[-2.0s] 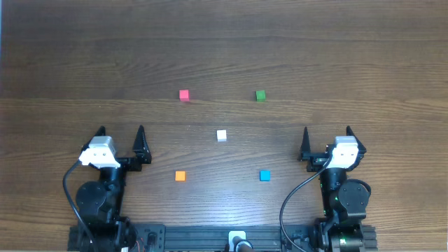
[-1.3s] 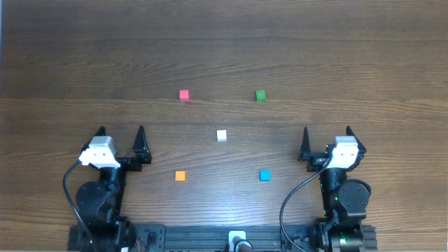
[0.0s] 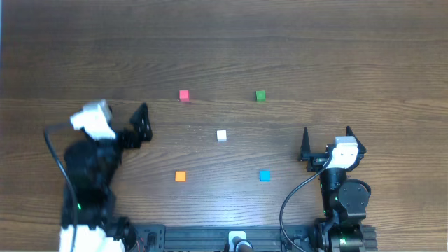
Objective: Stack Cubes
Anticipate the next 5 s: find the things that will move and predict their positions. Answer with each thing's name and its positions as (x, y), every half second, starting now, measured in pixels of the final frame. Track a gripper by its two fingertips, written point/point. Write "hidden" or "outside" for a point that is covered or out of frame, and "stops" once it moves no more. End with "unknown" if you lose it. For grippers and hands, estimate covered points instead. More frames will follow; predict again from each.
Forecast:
robot's left gripper: (111, 108)/(144, 105) (144, 69)/(176, 62) (176, 91)/(204, 89) (175, 96)/(198, 95) (178, 97)/(194, 96) (182, 97)/(190, 96) (186, 100)/(193, 99) (235, 121)/(243, 121) (222, 128)/(229, 127) (222, 132)/(229, 130) (219, 134)/(226, 133)

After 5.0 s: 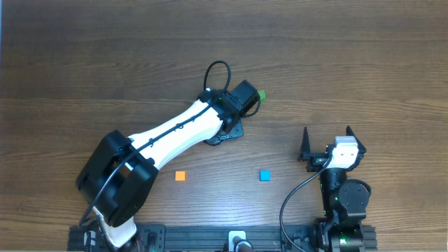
robot's left gripper: (219, 134)/(226, 133) (219, 135)/(226, 133) (219, 135)/(226, 133) (218, 134)/(225, 133) (219, 133)/(226, 132) (216, 134)/(228, 132) (207, 131)/(239, 124) (171, 153)/(206, 146) (170, 170)/(199, 166) (173, 175)/(200, 173) (180, 176)/(194, 175)

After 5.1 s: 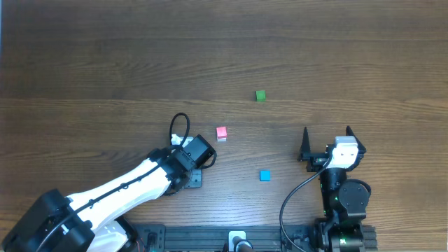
robot's left gripper: (182, 176)/(192, 175) (186, 172)/(193, 172) (222, 126)/(230, 125) (219, 128)/(226, 127) (218, 132)/(225, 131) (219, 132)/(226, 131) (218, 131)/(225, 130) (218, 131)/(225, 130) (218, 130)/(225, 130) (211, 131)/(233, 129) (189, 77)/(226, 67)

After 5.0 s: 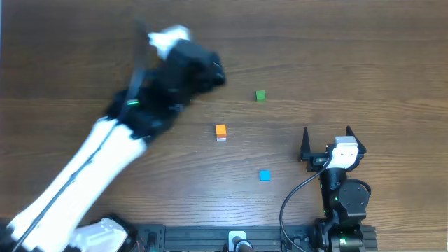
robot's left gripper: (189, 77)/(226, 67) (78, 50)/(117, 33) (80, 112)/(113, 104) (91, 121)/(124, 117) (100, 130)/(132, 124) (100, 130)/(132, 124) (100, 130)/(133, 124) (101, 130)/(136, 127) (103, 132)/(138, 128) (103, 132)/(137, 128) (98, 129)/(134, 126)
robot's right gripper: (307, 129)/(345, 128) (307, 129)/(345, 128) (307, 129)/(345, 128) (307, 129)/(345, 128) (307, 129)/(345, 128) (307, 129)/(345, 128) (307, 129)/(345, 128) (307, 129)/(345, 128) (307, 129)/(345, 128) (305, 129)/(343, 127) (295, 128)/(335, 118)

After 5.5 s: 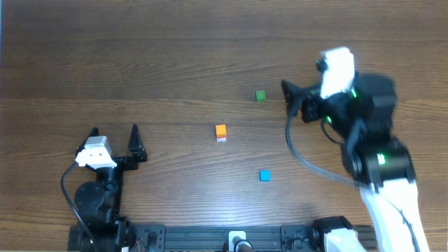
robot's right gripper: (280, 81)/(319, 70) (247, 89)/(278, 86) (245, 102)/(276, 99) (249, 97)/(280, 94) (245, 93)/(275, 90) (247, 97)/(274, 94) (254, 100)/(268, 99) (258, 99)/(264, 99) (252, 102)/(255, 102) (223, 120)/(227, 120) (220, 128)/(224, 128)

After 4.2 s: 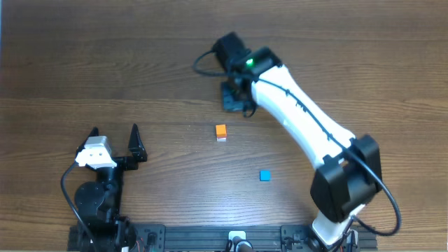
robot's right gripper: (236, 105)/(239, 104) (222, 124)/(226, 124) (219, 129)/(223, 129) (219, 131)/(224, 131) (218, 131)/(223, 130) (218, 132)/(223, 131) (216, 131)/(224, 130) (212, 132)/(230, 131) (206, 136)/(240, 133) (239, 172)/(275, 167) (245, 179)/(278, 178)

